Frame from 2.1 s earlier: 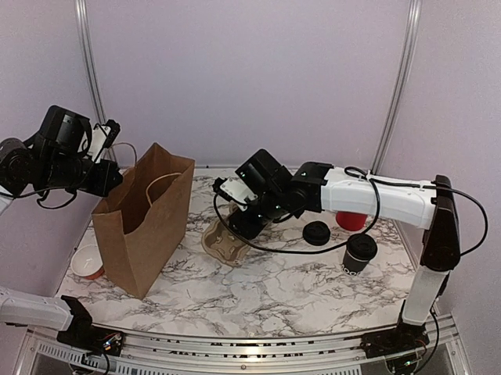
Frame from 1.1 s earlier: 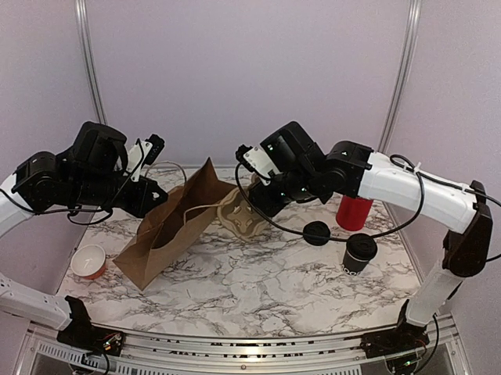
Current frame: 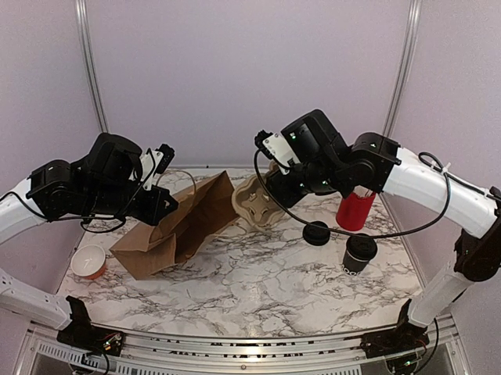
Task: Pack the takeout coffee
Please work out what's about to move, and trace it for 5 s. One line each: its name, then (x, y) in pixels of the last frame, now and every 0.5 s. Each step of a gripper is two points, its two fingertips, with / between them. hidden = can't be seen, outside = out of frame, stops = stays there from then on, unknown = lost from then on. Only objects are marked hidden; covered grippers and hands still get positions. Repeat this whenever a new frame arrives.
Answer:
brown paper bag: (177, 227) (177, 227) (182, 226) (188, 221) (187, 219) (192, 222) (185, 216) (191, 220) (195, 224) (196, 224) (189, 216)
cardboard cup carrier: (261, 198) (245, 182) (210, 197) (210, 207) (209, 210) (203, 220) (200, 212) (203, 224) (205, 234) hidden hidden
robot's left gripper: (176, 206)/(176, 206) (180, 207)/(180, 207) (182, 200)/(183, 201) (179, 193)/(180, 193) (179, 194)/(179, 194) (181, 196)/(182, 196) (172, 177)/(173, 177) (180, 175)/(180, 175) (177, 178)/(178, 178) (173, 181)/(174, 181) (161, 180)/(161, 180)
robot's right gripper: (268, 188)/(280, 180) (250, 172)/(263, 164) (207, 190)/(217, 182) (209, 200)/(214, 194) (210, 202)/(218, 197) (204, 206)/(215, 198) (202, 197)/(214, 189) (204, 197)/(218, 188) (201, 199)/(221, 184) (201, 153)/(231, 137) (246, 138)/(279, 129)

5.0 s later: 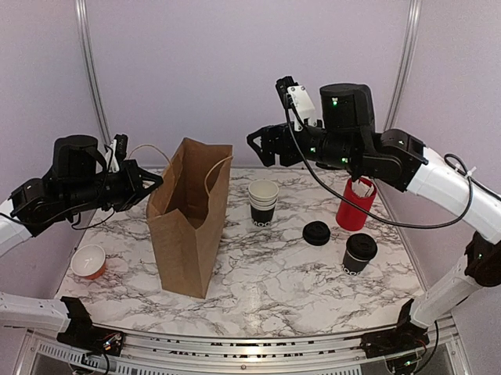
black lidded coffee cup: (359, 254) (359, 254) (359, 254) (359, 254) (359, 254) (359, 254) (359, 254) (359, 254) (358, 252) (353, 245) (335, 211)
robot's left gripper: (161, 180)/(161, 180) (165, 184)/(165, 183) (154, 196)/(163, 184) (141, 194)/(160, 176) (126, 177)/(143, 161) (105, 161)/(120, 144) (104, 163)/(120, 146) (107, 164)/(123, 147) (108, 165)/(125, 148) (108, 165)/(125, 149) (120, 174)/(140, 160)
robot's right gripper: (249, 139)/(282, 130) (270, 158)/(302, 153) (289, 189)/(322, 184) (311, 202)/(344, 199) (348, 221)/(379, 223) (357, 244)/(383, 246) (352, 242)/(379, 243) (351, 242)/(375, 243) (352, 242)/(373, 243) (347, 235)/(369, 236) (334, 197)/(355, 200)

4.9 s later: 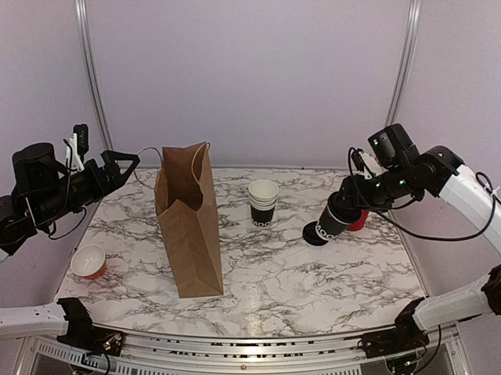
brown paper bag: (189, 220) (189, 220) (191, 216) (183, 188) (182, 171) (206, 200) (219, 204) (222, 205) (226, 203) stops
cardboard cup carrier: hidden hidden hidden hidden (170, 180) hidden (207, 223) (213, 221) (219, 219) hidden hidden
black lidded coffee cup: (337, 216) (318, 173) (300, 153) (292, 146) (290, 143) (288, 134) (290, 125) (292, 141) (281, 171) (254, 187) (223, 203)
robot's left gripper: (117, 173)/(138, 159) (145, 188)/(160, 180) (158, 196)/(166, 193) (151, 178)/(152, 178) (153, 172)/(153, 172) (172, 193)/(172, 193) (193, 202)/(193, 202) (206, 204)/(206, 204) (215, 194)/(215, 194) (211, 180)/(211, 180) (212, 184)/(212, 184)
robot's right gripper: (335, 202)/(356, 205) (319, 158)/(338, 164) (300, 136)/(318, 141) (296, 132)/(314, 137) (294, 132)/(312, 137) (294, 119)/(311, 126) (298, 112)/(314, 119) (310, 126)/(324, 132) (290, 161)/(304, 166) (257, 186)/(274, 187) (227, 199)/(249, 194)

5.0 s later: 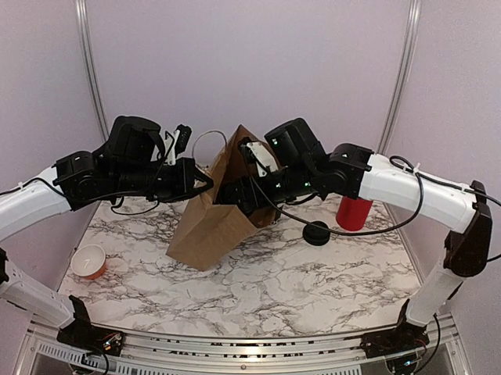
brown paper bag: (227, 202) (233, 198) (239, 195) (238, 196) (238, 197) (235, 199) (230, 198) (227, 192) (226, 191) (223, 193) (222, 197)
robot's left gripper: (212, 184)/(212, 184) (212, 177)/(213, 176) (209, 179)/(209, 179) (209, 182)/(209, 182) (207, 182)/(207, 182) (207, 185)/(207, 185) (195, 182)/(195, 182) (188, 178)/(188, 178) (185, 180)/(185, 180) (179, 185)/(179, 184) (179, 188)/(179, 188)
robot's right gripper: (227, 199)/(249, 194) (222, 206)/(244, 199) (221, 217)/(242, 211) (222, 220)/(243, 214) (221, 223)/(242, 217) (212, 227)/(233, 221) (207, 227)/(229, 220) (203, 218)/(228, 209) (201, 216)/(230, 206) (196, 210)/(228, 197) (197, 205)/(229, 191)

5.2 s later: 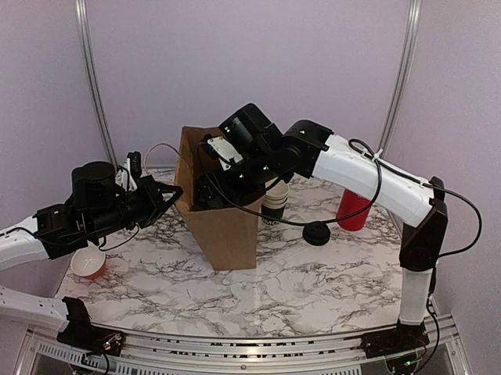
brown paper bag: (222, 198) (221, 188) (202, 201) (194, 209) stops
robot's left gripper: (180, 190)/(180, 190) (180, 178)/(180, 178) (174, 181)/(174, 181) (163, 183)/(166, 179) (153, 184)/(167, 168) (131, 183)/(150, 165) (101, 174)/(121, 154) (90, 176)/(111, 154) (86, 177)/(107, 154) stops
robot's right gripper: (197, 201)/(229, 187) (196, 175)/(229, 161) (186, 151)/(219, 140) (217, 108)/(252, 101) (245, 141)/(281, 133) (274, 148)/(309, 144) (325, 155)/(356, 157) (373, 179)/(397, 185) (373, 194)/(392, 199) (368, 194)/(387, 198) (366, 194)/(385, 198)

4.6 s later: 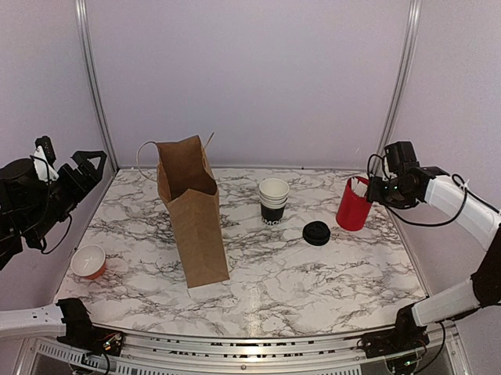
white wrapped straw: (360, 201) (360, 201) (360, 201) (360, 201) (361, 200) (362, 199) (363, 196) (367, 181) (374, 154) (373, 118) (310, 96)
robot's right gripper: (367, 194)/(386, 198) (366, 193)/(384, 196) (367, 191)/(382, 194) (369, 190)/(381, 192) (370, 189)/(379, 190) (371, 186)/(378, 187) (373, 182)/(373, 182) (375, 161)/(375, 161) (384, 135)/(384, 135) (390, 103)/(390, 103) (338, 80)/(338, 80)

